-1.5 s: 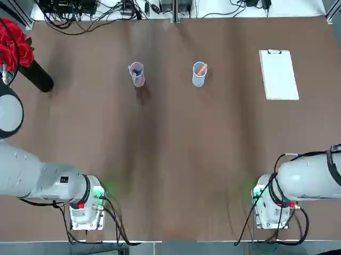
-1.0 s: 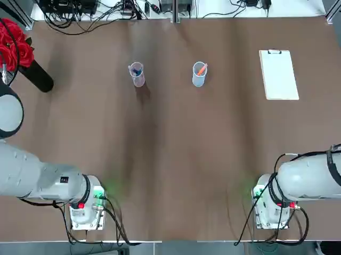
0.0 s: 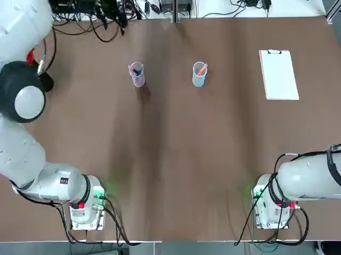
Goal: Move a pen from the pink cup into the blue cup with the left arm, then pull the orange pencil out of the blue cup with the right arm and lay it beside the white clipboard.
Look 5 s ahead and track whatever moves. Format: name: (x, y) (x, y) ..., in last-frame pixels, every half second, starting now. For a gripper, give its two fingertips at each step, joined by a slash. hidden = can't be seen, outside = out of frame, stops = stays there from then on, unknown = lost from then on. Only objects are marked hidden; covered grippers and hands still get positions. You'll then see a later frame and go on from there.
blue pen: (139, 74) (139, 74) (139, 74) (139, 74) (139, 74) (139, 74) (139, 74) (139, 71) (143, 62) (154, 52) (173, 49)
left gripper: (106, 29)/(123, 35) (117, 40)/(131, 46) (128, 51)/(139, 58) (137, 60)/(145, 67) (137, 62)/(145, 68) (138, 64)/(144, 69) (139, 65)/(144, 69) (141, 64)/(143, 65) (145, 54)/(147, 55) (154, 43)/(157, 44) (171, 39)/(174, 40)

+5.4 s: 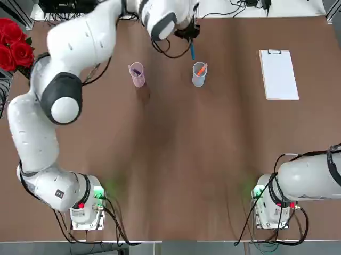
blue pen: (192, 49) (196, 57) (197, 60) (197, 68) stops
left gripper: (189, 41)/(192, 41) (194, 51)/(197, 51) (196, 53)/(198, 53) (194, 59)/(199, 59) (187, 51)/(201, 53) (176, 36)/(190, 38) outside outside outside (60, 19)/(76, 20) (57, 18)/(73, 20)
right gripper: outside outside outside outside outside outside outside (214, 36)/(227, 43) (205, 53)/(216, 59) (203, 57)/(214, 64) (203, 60)/(211, 65)

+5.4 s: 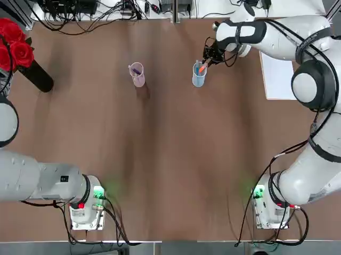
orange pencil: (201, 72) (201, 72) (201, 72) (200, 72) (200, 72) (200, 69) (200, 66) (207, 58) (224, 55) (253, 65) (256, 69)
right gripper: (202, 63)/(208, 66) (202, 63)/(207, 67) (202, 64)/(207, 67) (202, 65)/(206, 67) (203, 65)/(205, 67) (203, 63)/(205, 64) (203, 60)/(206, 62) (211, 51)/(213, 52) (227, 46)/(229, 47) (255, 54)/(258, 55) (258, 59)/(260, 60)

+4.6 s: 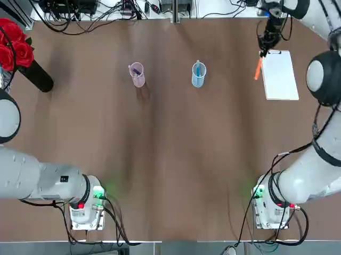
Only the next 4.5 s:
orange pencil: (259, 67) (255, 70) (253, 72) (251, 70) stops
right gripper: (261, 56)/(264, 57) (257, 60)/(259, 60) (253, 62)/(255, 62) (249, 61)/(252, 61) (249, 60)/(251, 60) (249, 61)/(251, 61) (247, 55)/(256, 54) (267, 19)/(282, 19) outside outside

